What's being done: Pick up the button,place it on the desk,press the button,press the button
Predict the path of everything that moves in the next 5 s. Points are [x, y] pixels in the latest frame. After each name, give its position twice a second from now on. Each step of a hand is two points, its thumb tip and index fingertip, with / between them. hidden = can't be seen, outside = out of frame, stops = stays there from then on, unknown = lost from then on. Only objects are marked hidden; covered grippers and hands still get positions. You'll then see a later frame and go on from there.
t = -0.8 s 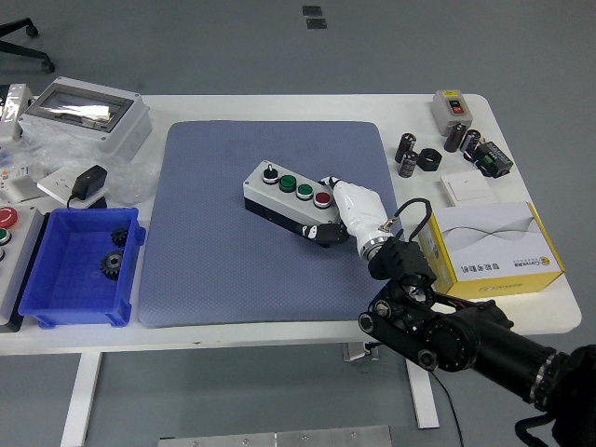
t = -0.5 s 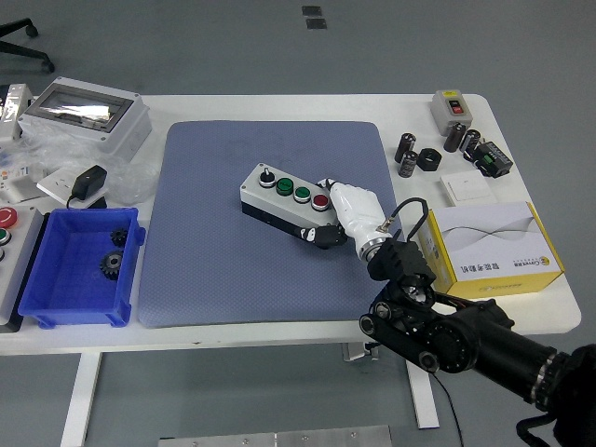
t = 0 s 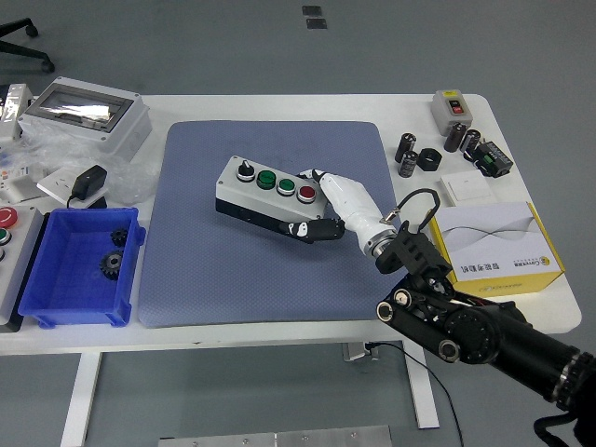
grey push-button control box: [270, 198] [248, 255] [260, 251] [268, 248] stops
white and black robot hand: [280, 226]/[297, 176] [269, 278]/[262, 223] [279, 276]/[275, 221] [286, 274]/[283, 219] [287, 270]/[280, 214] [292, 264]/[278, 204] [301, 261]/[282, 199] [304, 266]/[286, 202] [322, 256]/[307, 193] [353, 232]/[340, 174] [332, 246]/[307, 209]

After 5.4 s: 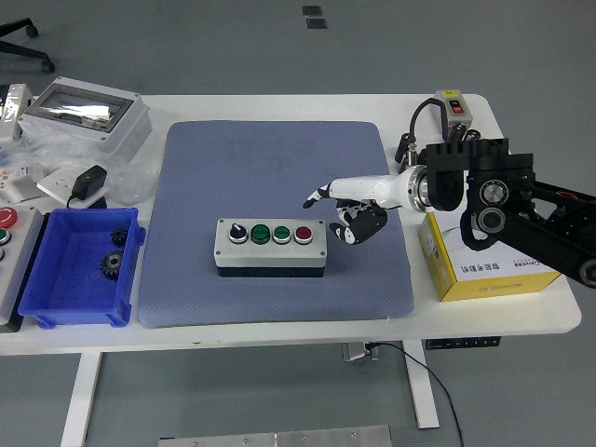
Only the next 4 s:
white and black robot hand: [331, 225]/[304, 207] [319, 239]/[292, 223] [300, 239]/[276, 229] [304, 235]/[282, 220] [315, 170]/[294, 148] [371, 131]/[367, 91] [418, 127]/[416, 82] [427, 142]/[425, 99] [425, 155]/[425, 114]

